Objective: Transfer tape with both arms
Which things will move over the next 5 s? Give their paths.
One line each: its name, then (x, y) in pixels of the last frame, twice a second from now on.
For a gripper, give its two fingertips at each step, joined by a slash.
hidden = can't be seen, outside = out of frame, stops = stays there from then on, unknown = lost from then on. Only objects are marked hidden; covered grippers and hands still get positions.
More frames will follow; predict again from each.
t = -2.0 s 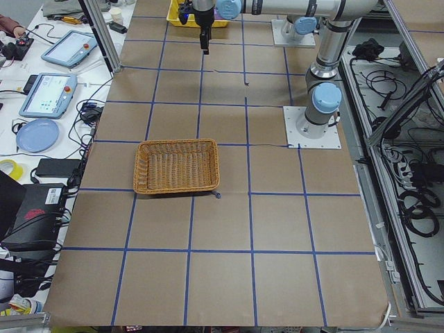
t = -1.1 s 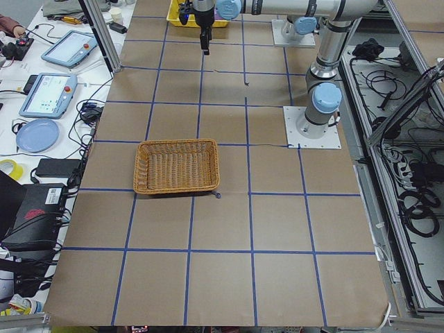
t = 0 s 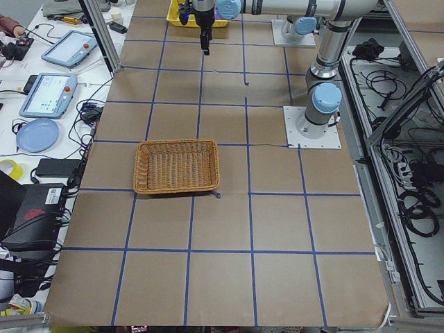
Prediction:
robot's right gripper: outside outside outside outside outside outside outside (202, 0)/outside (205, 6)/(199, 0) (205, 8)/(203, 5) outside

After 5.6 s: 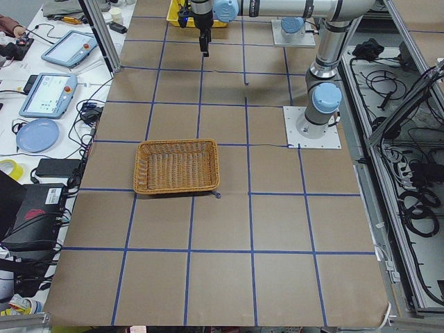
robot's left gripper: (207, 57)/(209, 43) (207, 57)/(209, 43) (207, 57)/(209, 43) (207, 57)/(209, 44) (207, 57)/(209, 44) (207, 57)/(209, 43) (205, 57)/(207, 43) (195, 55)/(197, 41) (187, 61)/(189, 48) (184, 73)/(185, 60) (181, 80)/(183, 67)
robot's right gripper: outside (186, 17)/(185, 15) (182, 46)/(182, 44) (185, 62)/(185, 60) (186, 64)/(186, 61) (183, 56)/(184, 47) (192, 20)/(193, 10) outside outside stops

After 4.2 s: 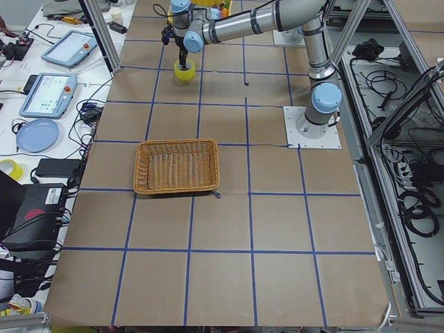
yellow tape roll: (185, 69) (185, 69) (185, 69) (184, 69) (183, 71) (176, 97) (177, 125) (179, 152) (180, 167) stops
robot's left gripper: (185, 65)/(187, 52) (183, 76)/(185, 64) (181, 81)/(183, 69) (182, 78)/(183, 75) (176, 83)/(176, 79) (173, 111)/(174, 107) (179, 156)/(180, 151) (179, 176)/(180, 172) (174, 177)/(176, 167) (176, 142)/(179, 125) (192, 87)/(192, 72)

